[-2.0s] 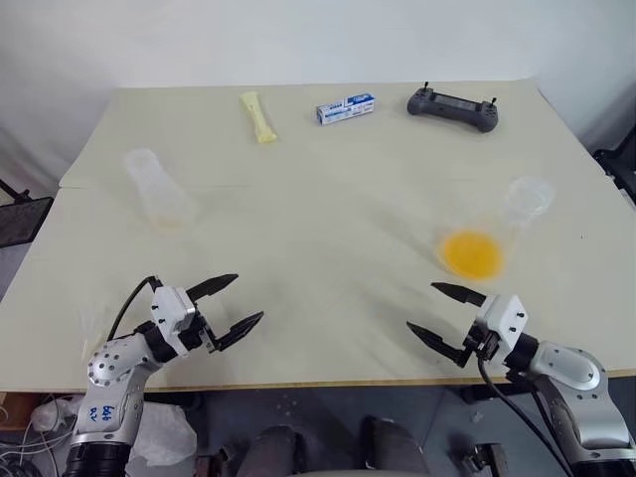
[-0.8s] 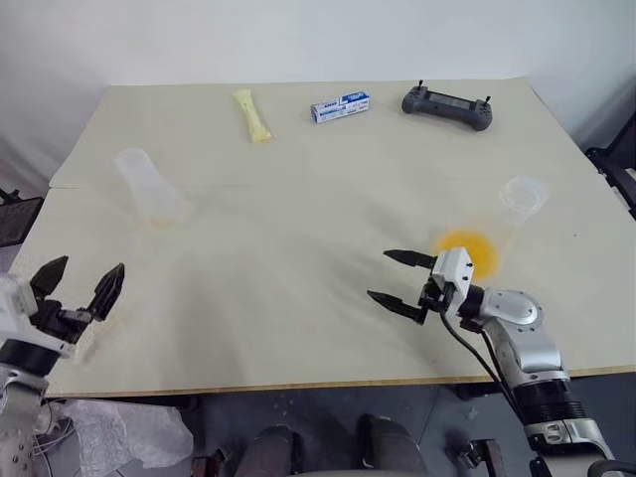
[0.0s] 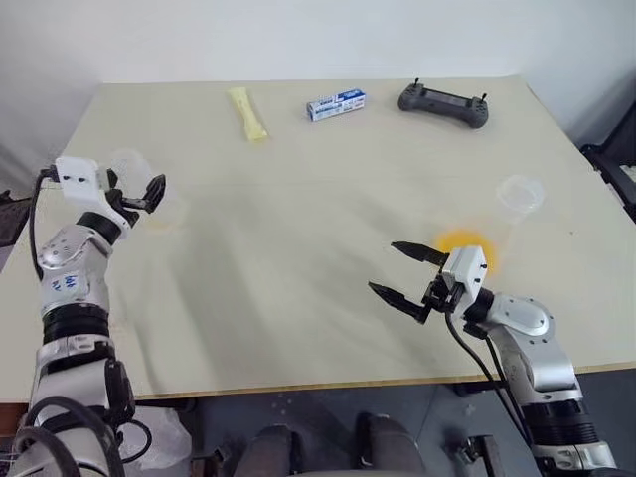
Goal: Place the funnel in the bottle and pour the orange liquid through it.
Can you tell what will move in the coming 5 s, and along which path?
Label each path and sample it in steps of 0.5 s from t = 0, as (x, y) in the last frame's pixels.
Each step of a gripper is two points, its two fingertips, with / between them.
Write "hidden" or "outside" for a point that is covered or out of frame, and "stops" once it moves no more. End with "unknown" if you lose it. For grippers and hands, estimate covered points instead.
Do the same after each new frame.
frosted plastic conical bottle: (147, 193) (157, 189) (208, 190) (273, 217) (305, 241) (314, 248) (317, 250) stops
clear funnel: (88, 331) (91, 327) (91, 327) (91, 327) (95, 323) stops
left gripper: (109, 169)/(164, 174) (124, 167)/(168, 169) (189, 165)/(221, 182) (268, 187)/(286, 215) (307, 208)/(318, 237) (284, 223)/(300, 252) (228, 238)/(254, 266) (172, 253)/(208, 279) (110, 285)/(157, 287) (62, 326)/(114, 301) (76, 319)/(118, 296)
right gripper: (390, 243)/(368, 282) (399, 241)/(375, 280) (409, 243)/(384, 283) (420, 247)/(394, 287) (423, 248)/(394, 286) (420, 251)/(393, 290) (414, 255)/(391, 295) (408, 259)/(390, 301) (395, 266)/(382, 309) (381, 271)/(373, 315) (378, 271)/(370, 316)

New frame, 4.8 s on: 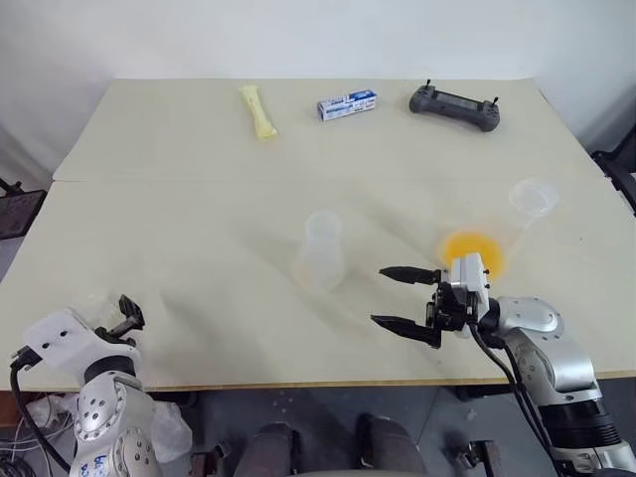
clear funnel: (95, 322) (100, 314) (101, 296) (141, 226) (231, 186) (269, 183) (277, 184) (281, 186) (286, 198) (292, 211) (300, 215)
left gripper: (74, 319)/(123, 294) (81, 318)/(110, 300) (86, 309)/(100, 299) (127, 239)/(135, 235) (216, 191)/(222, 193) (249, 187)/(254, 190) (257, 186)/(262, 190) (263, 186)/(267, 190) (268, 197)/(272, 201) (272, 211)/(275, 214) (281, 214)/(284, 218)
right gripper: (378, 271)/(370, 316) (380, 271)/(370, 316) (381, 269)/(371, 313) (386, 267)/(372, 309) (400, 263)/(381, 304) (407, 262)/(386, 301) (409, 260)/(386, 299) (410, 257)/(386, 297) (410, 255)/(384, 294) stops

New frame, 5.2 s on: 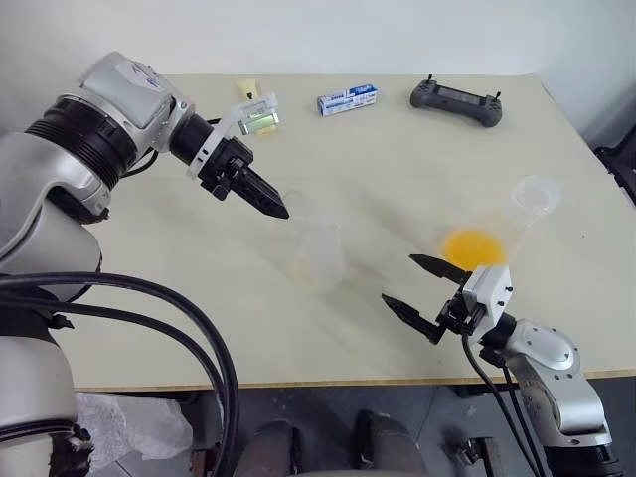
clear funnel: (303, 215) (312, 219) (321, 207) stops
large clear carafe: (498, 228) (498, 228) (498, 228) (498, 228) (498, 228) (498, 228) (498, 228) (498, 228) (496, 226) (463, 172) (431, 145)
left gripper: (286, 214)/(289, 218) (295, 202)/(302, 220) (316, 181)/(324, 197) (313, 135)/(316, 161) (267, 182)/(276, 212) (256, 206)/(266, 242) (264, 211)/(270, 254) (267, 217)/(273, 261) (268, 215)/(274, 259) (268, 216)/(274, 257) (268, 207)/(276, 250)
right gripper: (408, 255)/(381, 294) (408, 255)/(380, 293) (408, 255)/(381, 294) (414, 258)/(386, 295) (450, 256)/(416, 289) (498, 248)/(454, 272) (549, 224)/(500, 238) (554, 195)/(502, 202) (530, 203)/(493, 198) (497, 132)/(448, 149) (429, 138)/(403, 125)

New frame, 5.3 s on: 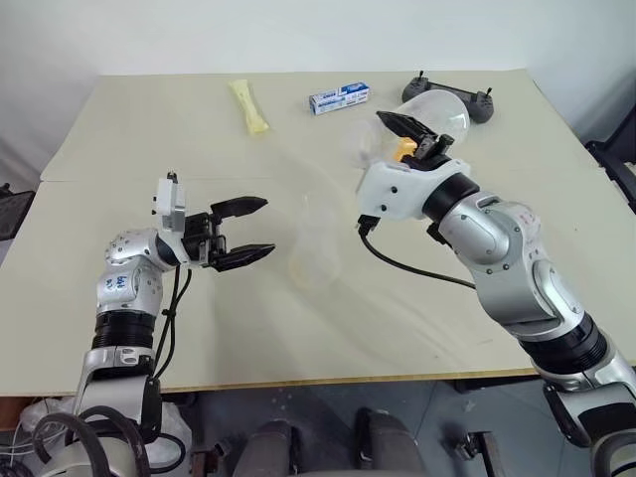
large clear carafe: (412, 129) (395, 125) (385, 128) (384, 128) (386, 126) (387, 125) (386, 125) (384, 121) (383, 118) (382, 115) (381, 113)
left gripper: (268, 202)/(276, 245) (264, 212)/(271, 256) (263, 215)/(270, 258) (264, 214)/(271, 257) (264, 213)/(271, 256) (266, 208)/(273, 252) (266, 204)/(272, 247) (265, 200)/(272, 244) stops
right gripper: (389, 142)/(376, 111) (356, 162)/(349, 122) (343, 173)/(335, 133) (343, 176)/(332, 138) (345, 178)/(332, 141) (348, 178)/(334, 144) (348, 180)/(333, 146) (346, 178)/(331, 145) stops

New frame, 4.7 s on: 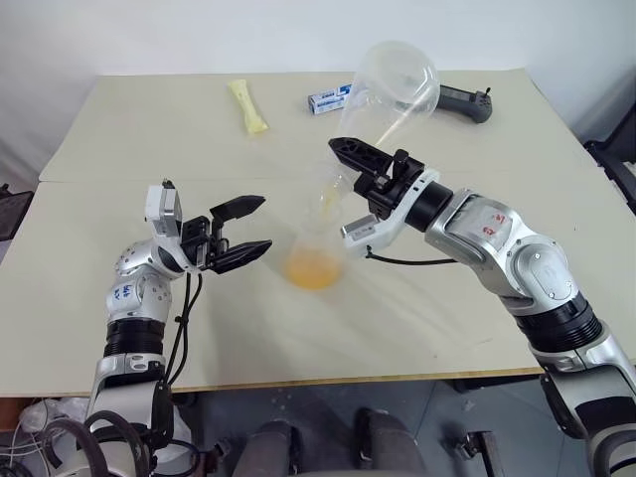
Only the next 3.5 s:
large clear carafe: (382, 114) (380, 112) (376, 106) (414, 141) (452, 176) (475, 197) (479, 197) (486, 199)
left gripper: (266, 199)/(273, 241) (267, 199)/(274, 241) (268, 198)/(274, 240) (266, 196)/(273, 237) (265, 195)/(272, 234) (261, 195)/(272, 233) (257, 206)/(270, 239) (242, 226)/(253, 262)
right gripper: (344, 174)/(328, 141) (342, 172)/(326, 140) (337, 165)/(322, 132) (403, 166)/(379, 144) (469, 166)/(436, 157) (511, 167)/(468, 166) (520, 125)/(472, 148) (431, 234)/(410, 280)

